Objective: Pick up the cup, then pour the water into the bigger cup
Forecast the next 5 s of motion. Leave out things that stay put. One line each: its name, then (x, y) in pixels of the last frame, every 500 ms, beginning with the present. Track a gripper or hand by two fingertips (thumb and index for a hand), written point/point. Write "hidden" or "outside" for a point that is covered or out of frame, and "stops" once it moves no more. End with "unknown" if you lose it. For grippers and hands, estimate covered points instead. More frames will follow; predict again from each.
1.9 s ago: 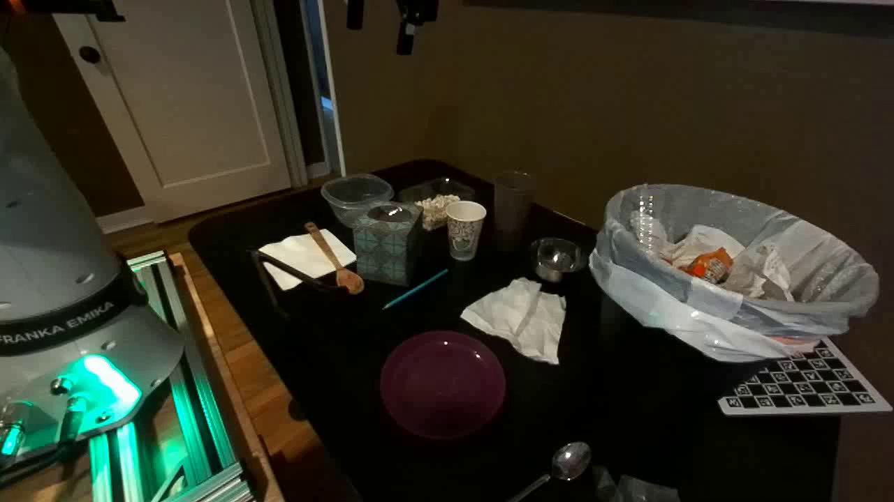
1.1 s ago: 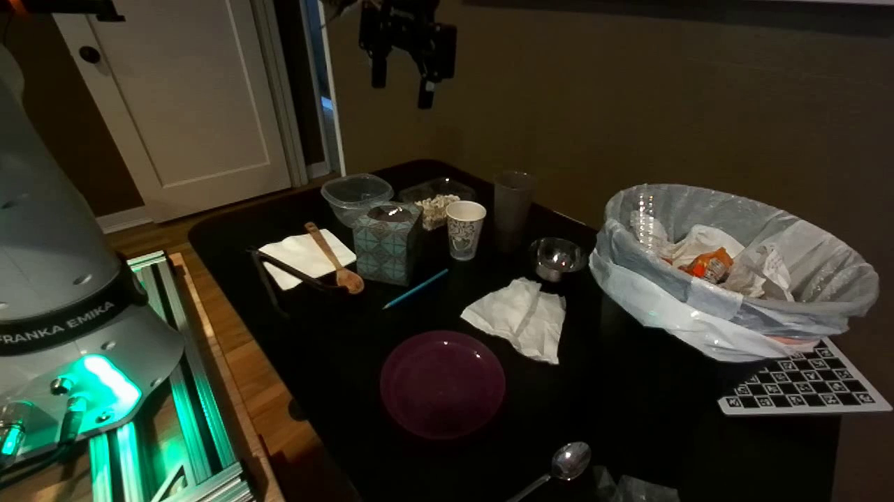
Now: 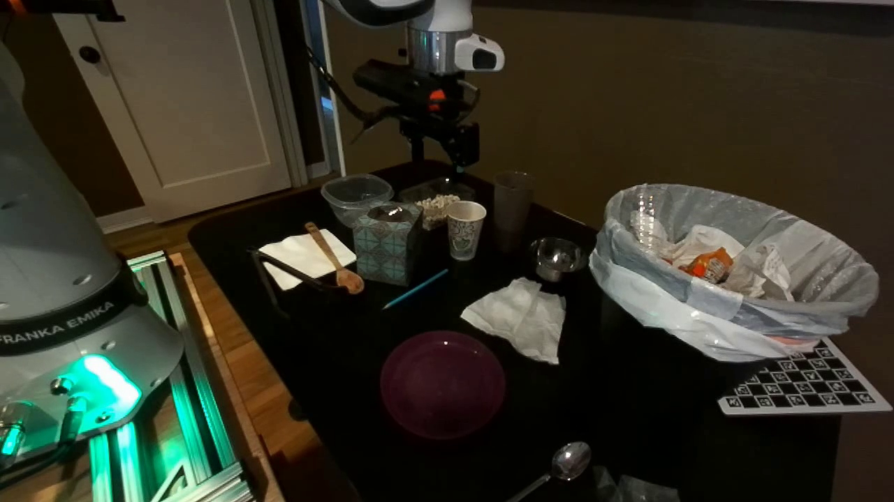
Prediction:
white cloth: hidden hidden hidden hidden (306, 24) (233, 66) hidden hidden hidden hidden hidden
hand on the right: outside outside outside outside outside (193, 46)/(196, 58) (39, 38)/(39, 54) outside outside outside outside
gripper: (457, 182)/(420, 164) (474, 213)/(442, 193) (489, 220)/(459, 200) (493, 224)/(463, 204) (493, 220)/(463, 200) (493, 220)/(463, 200) (493, 220)/(463, 200) (493, 220)/(463, 200) (493, 227)/(462, 208) (492, 235)/(472, 223) (485, 231)/(483, 230)

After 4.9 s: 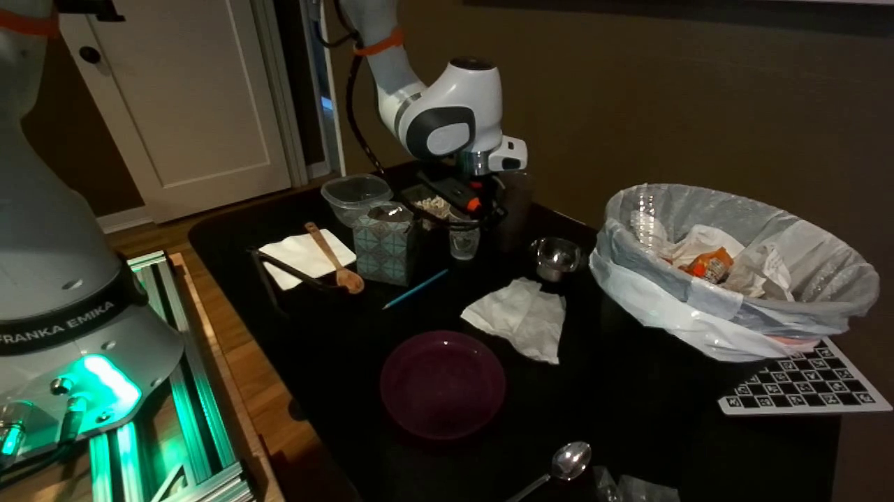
patterned paper cup: (464, 230) (470, 215) (468, 190) (501, 161) (534, 150) (548, 150) (551, 148) (553, 144) stops
gripper: (486, 234)/(479, 229) (493, 218)/(492, 217) (482, 189)/(481, 188) (521, 152)/(520, 152) (551, 130)/(550, 131) (560, 131)/(559, 132) (560, 128)/(559, 129) (560, 120)/(559, 121) (559, 121)/(558, 122) (555, 115)/(553, 117) (554, 114)/(554, 115)

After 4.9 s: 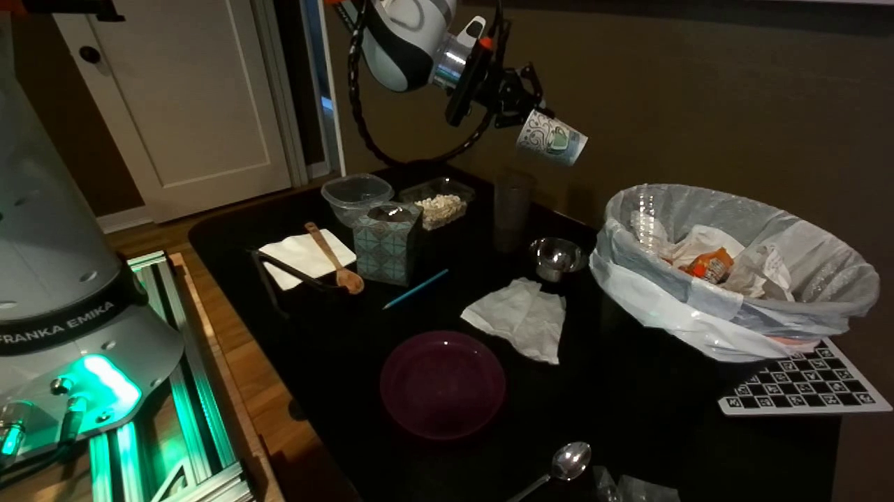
patterned paper cup: (552, 138) (554, 136) (557, 134) (563, 127) (564, 122) (566, 116) (566, 107) (566, 100) (567, 93) (556, 91) (542, 90)
gripper: (554, 114)/(553, 115) (555, 112)/(554, 114) (558, 110)/(557, 112) (562, 102)/(561, 103) (562, 98)/(561, 99) (562, 92)/(561, 94) (561, 83)/(561, 85) (562, 71)/(561, 73) (560, 67)/(560, 69) (556, 67)/(556, 69) (555, 50)/(554, 52)

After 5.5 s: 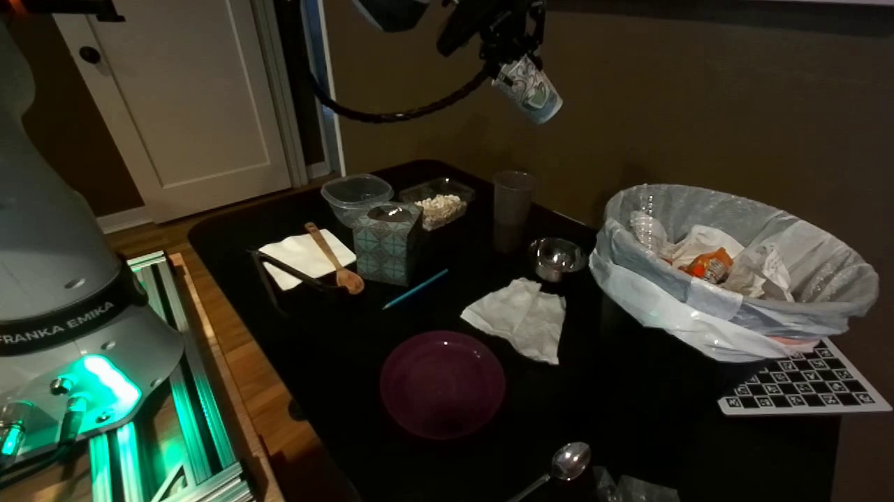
patterned paper cup: (528, 89) (492, 122) (455, 154) (454, 164) (454, 176) (450, 185) (448, 191) (446, 195) (446, 195) (453, 203) (464, 214)
gripper: (541, 65)/(540, 66) (480, 141)/(478, 142) (448, 160)/(446, 159) (481, 152)/(480, 152) (473, 162)/(471, 162) (464, 184)/(463, 184) (464, 185)/(462, 185) (464, 185)/(462, 185) (464, 185)/(462, 185) (464, 191)/(463, 191) (487, 206)/(485, 206)

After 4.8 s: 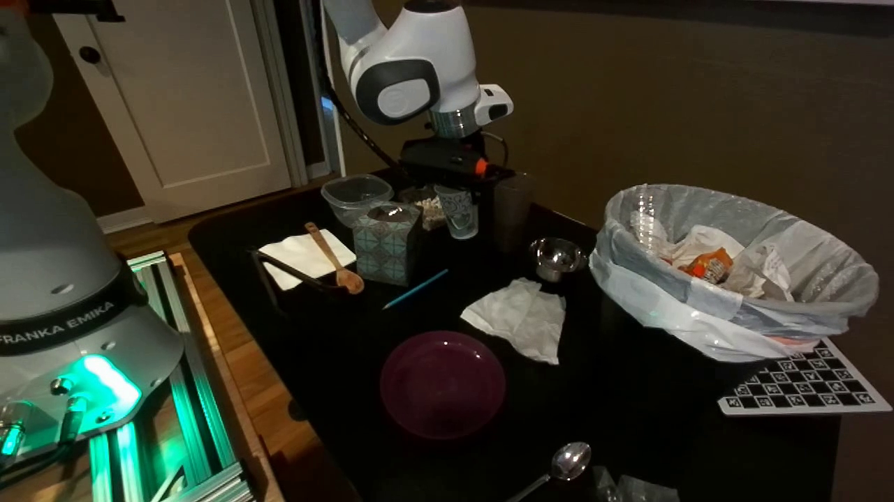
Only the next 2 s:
patterned paper cup: (458, 208) (473, 222) (462, 233) (467, 240) (468, 240)
gripper: (476, 200)/(474, 200) (492, 215)/(490, 215) (481, 229)/(479, 228) (488, 232)/(469, 225) (488, 180)/(449, 170)

